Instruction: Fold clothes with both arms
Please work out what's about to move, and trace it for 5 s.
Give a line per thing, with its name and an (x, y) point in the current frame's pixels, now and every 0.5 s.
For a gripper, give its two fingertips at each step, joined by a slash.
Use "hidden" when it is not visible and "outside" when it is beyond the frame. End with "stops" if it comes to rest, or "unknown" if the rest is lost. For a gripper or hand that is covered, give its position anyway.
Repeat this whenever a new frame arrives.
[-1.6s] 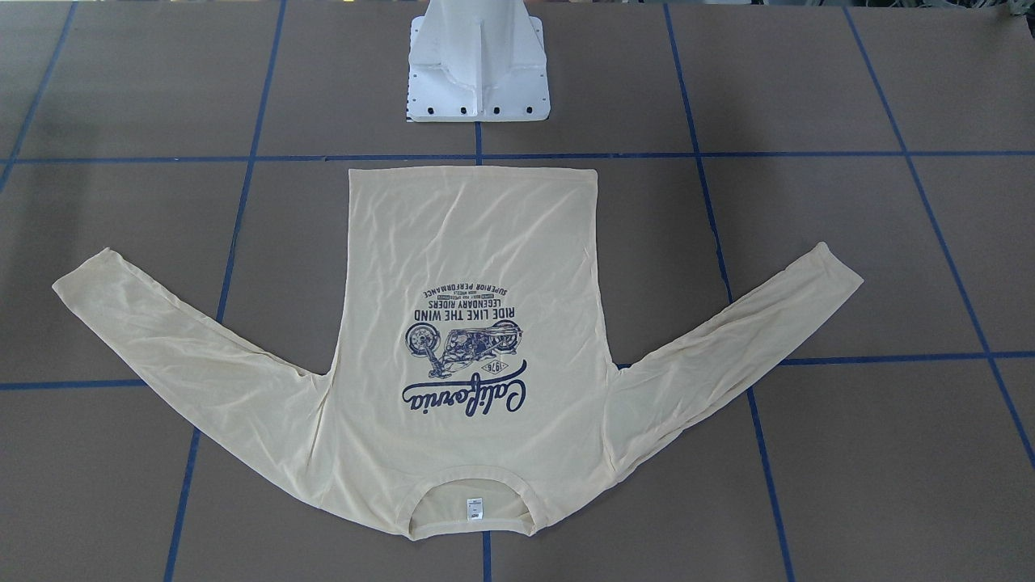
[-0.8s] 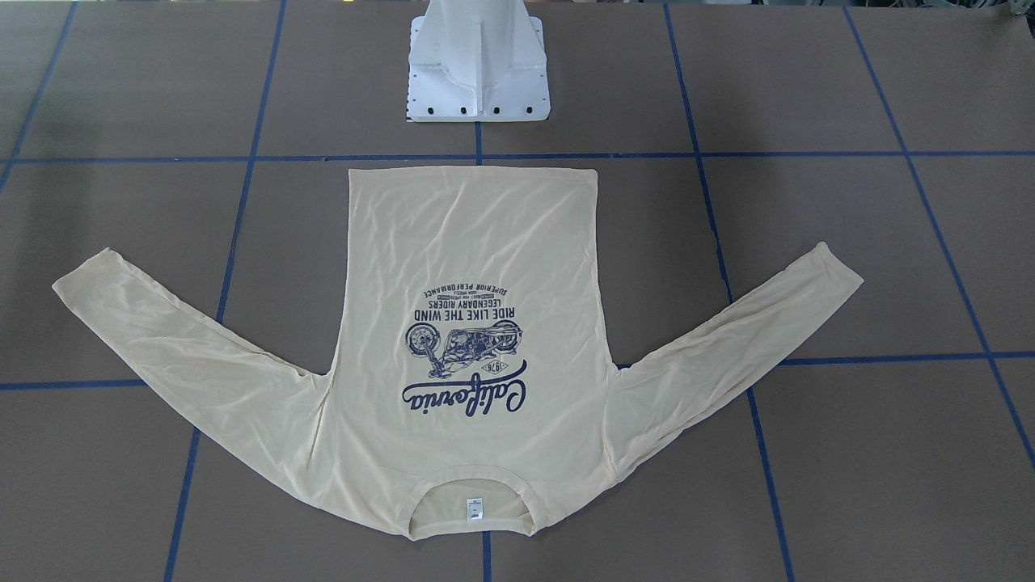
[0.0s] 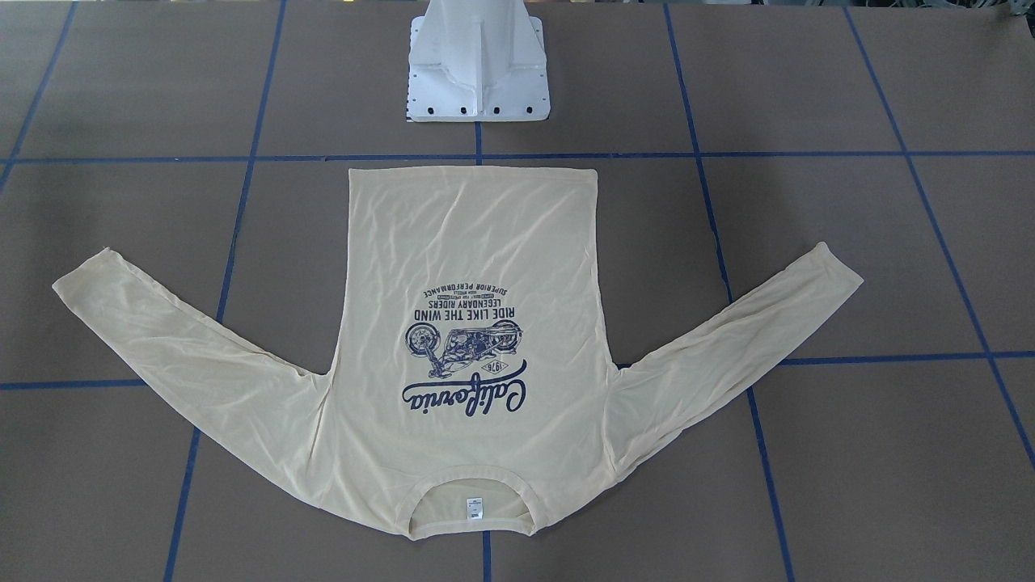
cream long-sleeve shirt: (463, 356) (463, 356) (463, 356) (463, 356) (463, 356) (463, 356) (463, 356) (465, 357) (476, 356) (490, 355) (505, 353)
robot's right gripper: outside outside (55, 264)/outside (66, 282)/(12, 291) (89, 286)/(44, 293) (88, 288)/(54, 293) (77, 290)/(76, 291) (91, 295)/(90, 295) (164, 336)/(162, 336) (355, 349)/(353, 349) (536, 381)/(534, 382)

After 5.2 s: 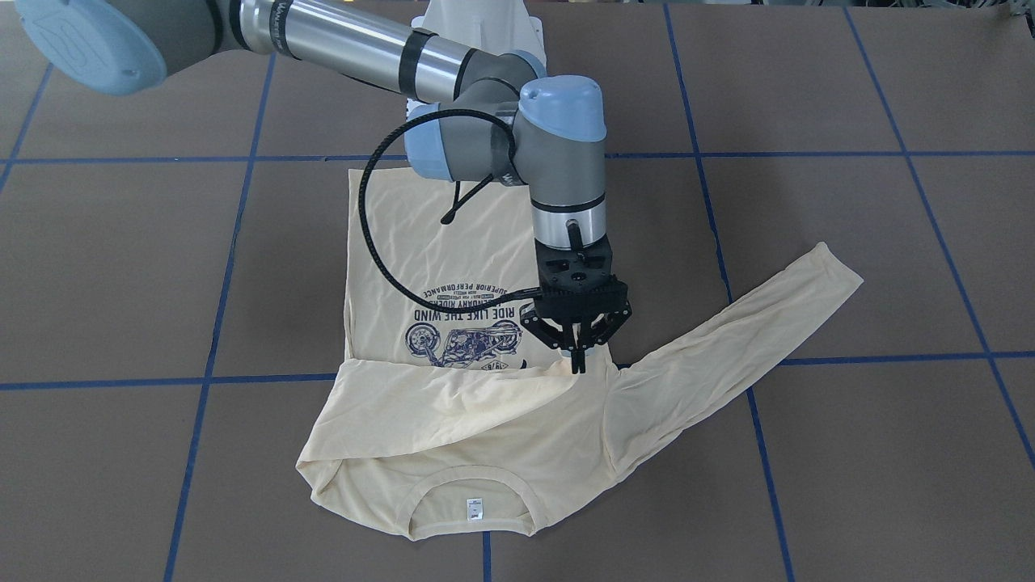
robot's left gripper: outside outside outside outside/(968, 214) (974, 262)/(907, 242) (930, 266)/(873, 251) (887, 279)/(844, 272) (875, 292)/(841, 288) (867, 294)/(838, 290) (862, 292)/(833, 288) (856, 290)/(837, 287)
robot's right gripper: (576, 371)/(575, 371) (622, 352)/(619, 353) (666, 349)/(620, 350) (582, 350)/(504, 350) (337, 312)/(253, 322) (111, 252)/(25, 267) (15, 221)/outside stops

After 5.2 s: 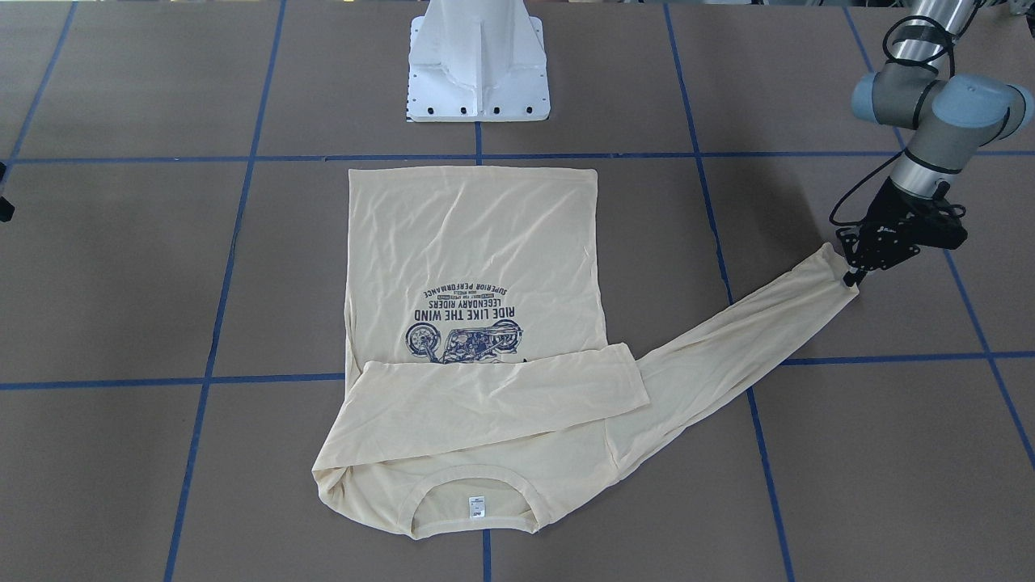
cream long-sleeve shirt: (513, 352) (513, 352) (507, 354) (499, 356) (489, 356) (482, 356) stops
robot's left gripper: (849, 289)/(841, 288) (839, 287)/(838, 287) (790, 298)/(789, 298) (685, 312)/(684, 311) (546, 357)/(545, 357) (429, 380)/(427, 380) (378, 396)/(376, 397) (359, 393)/(319, 407) (358, 357)/(285, 370) (459, 291)/(393, 289) (600, 217)/(542, 207)
robot's right gripper: (10, 218)/outside (10, 218)/outside (9, 221)/outside (9, 225)/outside (10, 227)/outside (10, 228)/outside (10, 227)/outside (11, 227)/outside (33, 227)/outside (137, 219)/(67, 234) (260, 193)/(197, 203)

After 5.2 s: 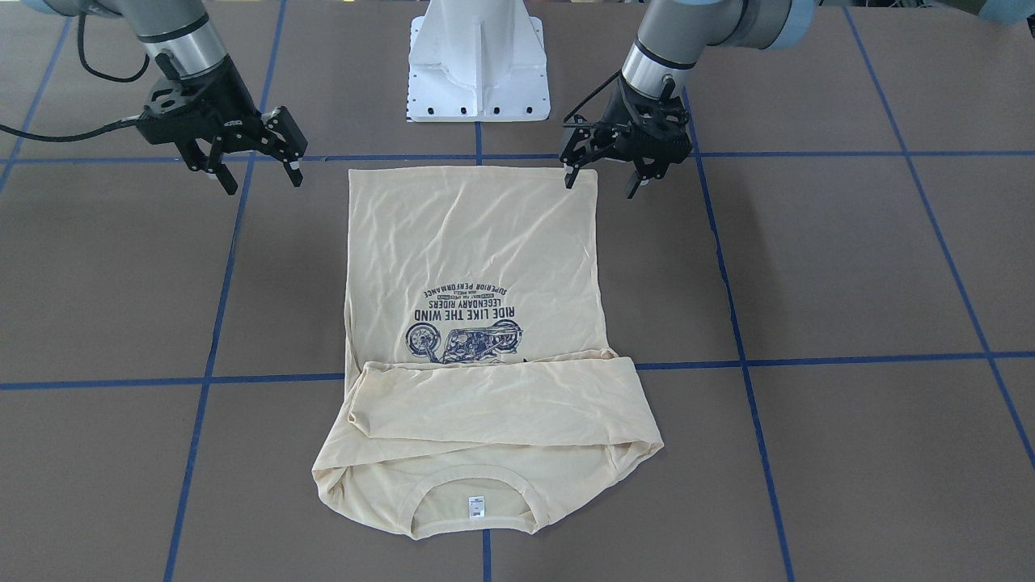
robot's left gripper: (619, 201)/(564, 191) (625, 178)/(576, 171) (614, 178)/(572, 174) (603, 185)/(570, 181) (598, 185)/(572, 182) (585, 185)/(583, 184) (580, 180)/(579, 179) stops
robot's right gripper: (297, 185)/(237, 193) (328, 174)/(271, 181) (329, 174)/(272, 180) (330, 173)/(273, 180) (330, 173)/(273, 180) (330, 174)/(273, 181) (347, 173)/(292, 179) (365, 180)/(318, 183) (368, 176)/(336, 179) stops

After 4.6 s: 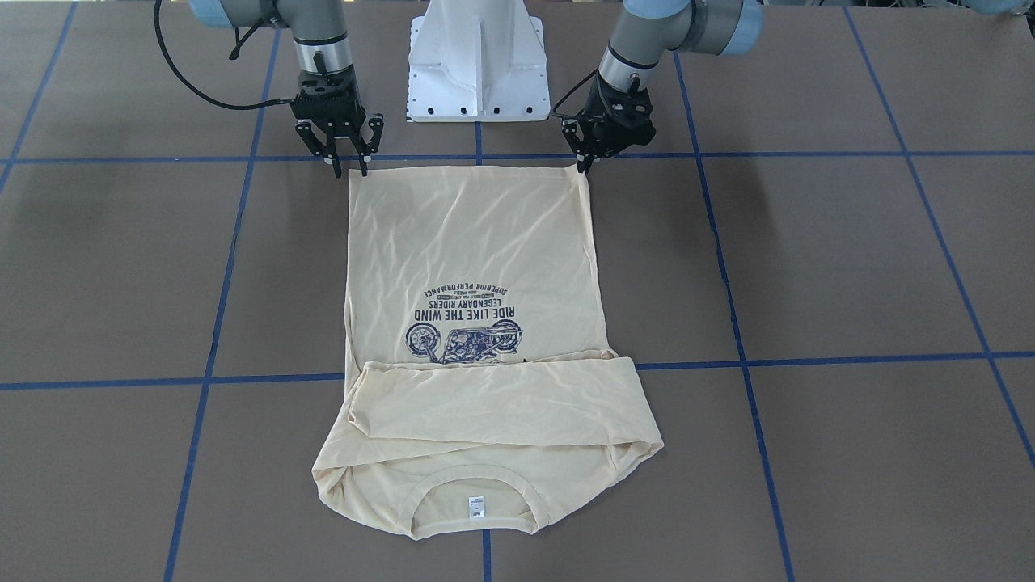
cream long-sleeve shirt: (480, 356) (480, 356) (480, 338) (479, 318) (479, 297) (481, 290) (483, 287) (486, 284) (492, 291) stops
robot's left gripper: (578, 176)/(576, 176) (577, 175)/(576, 175) (576, 174)/(575, 174) (573, 169)/(572, 169) (565, 114)/(564, 114) (574, 28)/(573, 27) (578, 88)/(577, 88) (599, 181)/(598, 181) (622, 226)/(620, 226) (623, 283)/(622, 283) (627, 314)/(626, 314)
robot's right gripper: (364, 176)/(341, 178) (363, 177)/(345, 178) (359, 177)/(353, 177) (359, 173)/(358, 173) (347, 124)/(345, 125) (332, 35)/(331, 35) (346, 103)/(345, 103) (333, 201)/(331, 201) (354, 276)/(353, 276) (367, 319)/(366, 319) (372, 343)/(369, 343)

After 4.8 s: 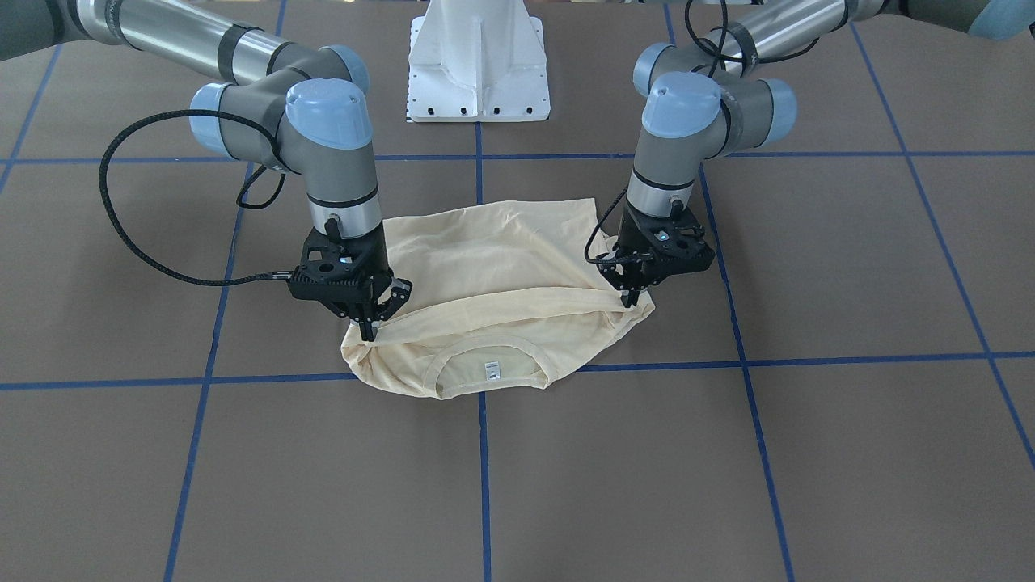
cream long-sleeve shirt: (493, 296) (493, 296) (493, 296) (493, 296) (493, 296) (493, 296) (493, 296) (493, 296) (493, 296) (517, 304) (559, 333)
robot's left gripper: (625, 308)/(623, 308) (640, 318)/(627, 319) (677, 290)/(624, 287) (659, 242)/(606, 237) (617, 211)/(573, 207) (601, 208)/(570, 206) (592, 205)/(568, 203) (578, 203)/(578, 203) (592, 214)/(592, 214) (647, 261)/(647, 261) (722, 362)/(722, 362)
robot's right gripper: (371, 337)/(370, 337) (382, 347)/(355, 346) (375, 345)/(310, 346) (332, 348)/(262, 353) stops

